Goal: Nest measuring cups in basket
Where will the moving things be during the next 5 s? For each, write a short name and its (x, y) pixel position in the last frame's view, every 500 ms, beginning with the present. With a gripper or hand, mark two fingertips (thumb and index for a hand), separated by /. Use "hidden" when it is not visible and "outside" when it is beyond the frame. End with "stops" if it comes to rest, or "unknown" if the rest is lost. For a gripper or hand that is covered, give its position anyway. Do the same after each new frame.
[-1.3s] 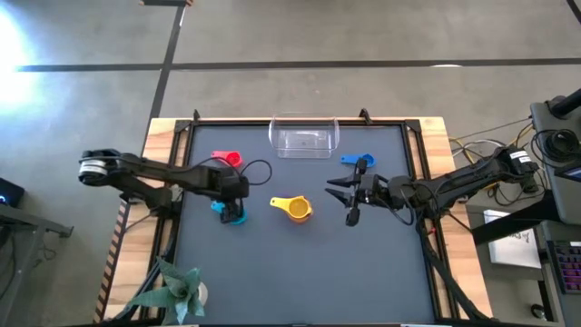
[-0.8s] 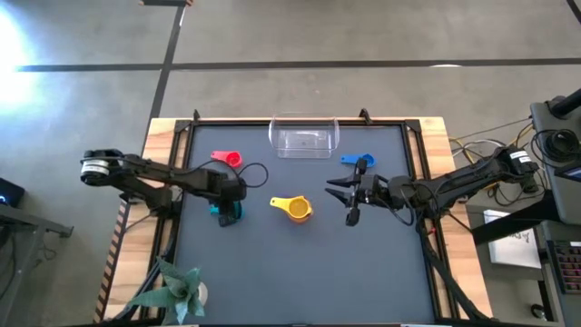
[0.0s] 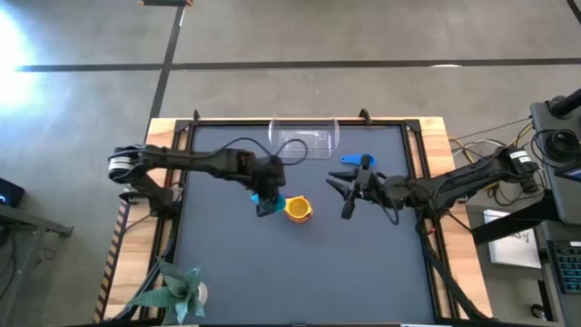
teal measuring cup: (270, 201) (276, 201) (283, 201) (290, 202) (290, 202) (290, 202) (290, 202) (290, 202) (290, 202) (290, 202) hidden
red measuring cup: hidden hidden hidden hidden (228, 158) hidden hidden hidden (262, 175) hidden hidden
robot's left gripper: (277, 195)/(277, 195) (299, 200)/(299, 200) (298, 198)/(298, 203) (294, 188)/(294, 199) (248, 153)/(252, 162) (234, 156)/(239, 164) (234, 158)/(238, 164) (245, 165)/(245, 165) (278, 187)/(278, 187) (295, 201)/(295, 201) (298, 203)/(298, 203)
robot's right gripper: (327, 179)/(329, 175) (327, 184)/(329, 179) (330, 189)/(331, 184) stops

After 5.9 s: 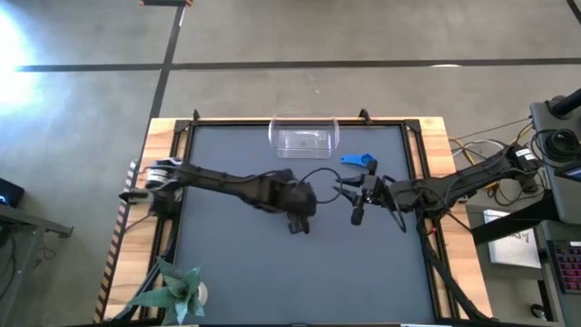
blue measuring cup: (360, 160) (360, 160) (360, 160) (360, 160) (355, 159) (348, 157) (335, 161) (316, 174) (296, 188) (290, 193) (290, 193)
robot's left gripper: (300, 196)/(303, 205) (261, 189)/(264, 196) (255, 199)/(256, 206) (255, 210)/(255, 217) (255, 213)/(255, 220) (255, 213)/(255, 220) (255, 208)/(256, 215) (253, 207)/(253, 214) (240, 200)/(240, 206) (240, 201)/(240, 207) (248, 208)/(248, 214)
robot's right gripper: (334, 186)/(336, 181) (335, 171)/(338, 167) (354, 156)/(356, 153) (361, 163)/(364, 158) (364, 168)/(369, 161) (362, 162)/(362, 162) (332, 173)/(332, 173) (299, 194)/(299, 194) (293, 204)/(293, 204) (294, 208)/(296, 204) (298, 204)/(301, 197)

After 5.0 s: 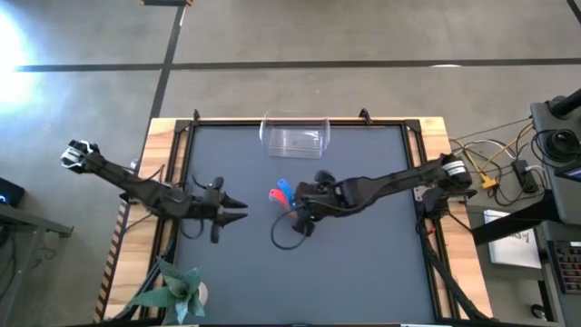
red measuring cup: (290, 199) (290, 199) (291, 199) (293, 200) (293, 198) (292, 197) hidden hidden hidden (300, 205) (300, 204)
blue measuring cup: (290, 193) (292, 196) (293, 197) (293, 197) (290, 199) (288, 201) (286, 203) (287, 203) (294, 204) (299, 205) (299, 205)
robot's left gripper: (248, 208)/(248, 214) (266, 197)/(266, 211) (282, 184)/(278, 204) (289, 183)/(283, 201) (285, 189)/(277, 207) (282, 189)/(279, 208) (285, 194)/(284, 213) (283, 195)/(284, 213) (284, 188)/(285, 207) stops
robot's right gripper: (298, 204)/(301, 197) (316, 203)/(320, 196) (327, 204)/(330, 197) (328, 208)/(331, 201) (328, 209)/(331, 202) (328, 209)/(330, 202) (327, 209)/(330, 202) (327, 209)/(330, 202) (326, 208)/(329, 201) (309, 212)/(311, 205) (316, 204)/(317, 199)

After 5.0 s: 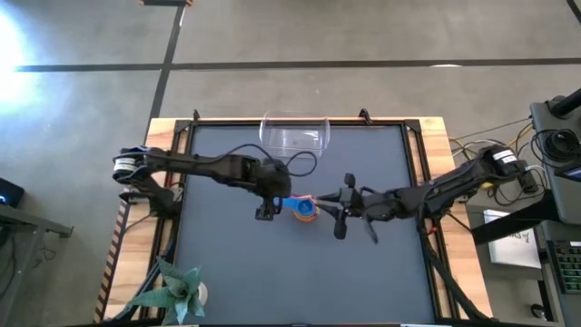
teal measuring cup: hidden hidden hidden hidden hidden hidden hidden (304, 203) (304, 201) (303, 191) (301, 165)
red measuring cup: (300, 204) (300, 204) (300, 204) (300, 204) (300, 204) (300, 204) (301, 203) (304, 200) (304, 198) (303, 188) (300, 163)
blue measuring cup: (299, 205) (299, 205) (299, 205) (299, 205) (299, 205) (299, 205) (300, 205) (303, 199) (303, 197) (302, 187) (299, 162)
yellow measuring cup: (300, 206) (300, 206) (300, 206) (300, 206) (300, 206) (300, 206) (302, 206) (304, 204) (304, 203) (303, 193) (301, 168)
orange measuring cup: (301, 209) (301, 209) (301, 209) (301, 209) (301, 209) (301, 209) (302, 209) (304, 208) (304, 206) (304, 196) (302, 172)
robot's left gripper: (284, 186)/(281, 206) (290, 185)/(286, 206) (289, 184)/(286, 204) (286, 188)/(282, 208) (293, 189)/(287, 211) (291, 188)/(286, 207) (289, 195)/(285, 208) (290, 196)/(289, 202) (290, 194)/(289, 200) (290, 190)/(289, 196) (287, 169)/(287, 176)
robot's right gripper: (316, 204)/(317, 199) (323, 197)/(324, 192) (321, 194)/(323, 189) (321, 196)/(323, 191) (321, 197)/(323, 191) (321, 197)/(323, 191) (321, 197)/(323, 191) (321, 197)/(323, 191) (321, 197)/(323, 191) (322, 197)/(323, 191) (326, 196)/(328, 189)

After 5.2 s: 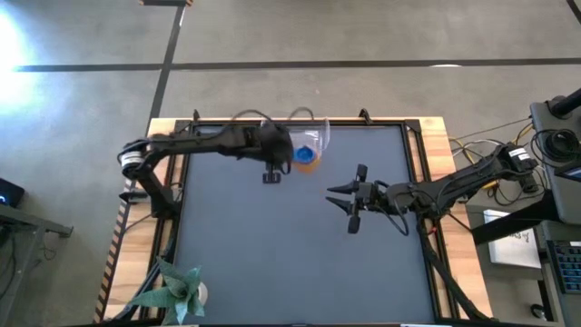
teal measuring cup: (300, 155) (298, 132) (296, 128) (294, 129) (293, 131) stops
red measuring cup: (299, 153) (297, 128) (296, 124) (294, 124) stops
blue measuring cup: (298, 153) (296, 126) hidden hidden hidden hidden hidden hidden hidden hidden hidden
yellow measuring cup: (300, 158) (298, 134) (296, 131) (294, 133) (292, 135) stops
orange measuring cup: (301, 162) (299, 139) (297, 136) (295, 139) (293, 141) stops
human hand: outside (250, 325)/(246, 319) (250, 325)/(247, 316) (250, 325)/(248, 312) (251, 324)/(249, 309) (250, 325)/(249, 307) (248, 325)/(248, 308) outside outside outside outside
robot's left gripper: (284, 153)/(285, 160) (284, 125)/(285, 131) (286, 127)/(287, 128) (287, 127)/(287, 127) (286, 127)/(286, 129) (284, 127)/(286, 140) (282, 124)/(284, 137) (283, 90)/(287, 103) (279, 106)/(282, 117) (269, 119)/(273, 131) (275, 129)/(278, 140)
robot's right gripper: (327, 196)/(328, 190) (326, 197)/(327, 190) (326, 197)/(327, 190) (326, 197)/(327, 191) (326, 197)/(327, 191) (326, 197)/(327, 191) (326, 197)/(327, 190) (318, 160)/(320, 154) (301, 141)/(302, 137) (289, 131)/(290, 127) (294, 127)/(296, 123)

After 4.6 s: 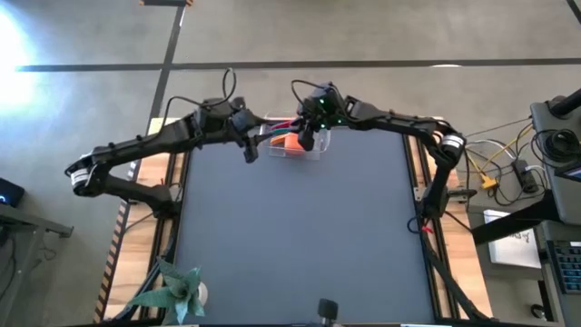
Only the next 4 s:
robot's left gripper: (269, 122)/(273, 133) (276, 131)/(279, 142) stops
robot's right gripper: (289, 129)/(290, 125) (296, 125)/(297, 121) (299, 134)/(301, 125) (297, 139)/(298, 130) (297, 140)/(298, 130) (297, 141)/(298, 132) (294, 138)/(296, 128) (293, 144)/(294, 134) (291, 145)/(292, 136)

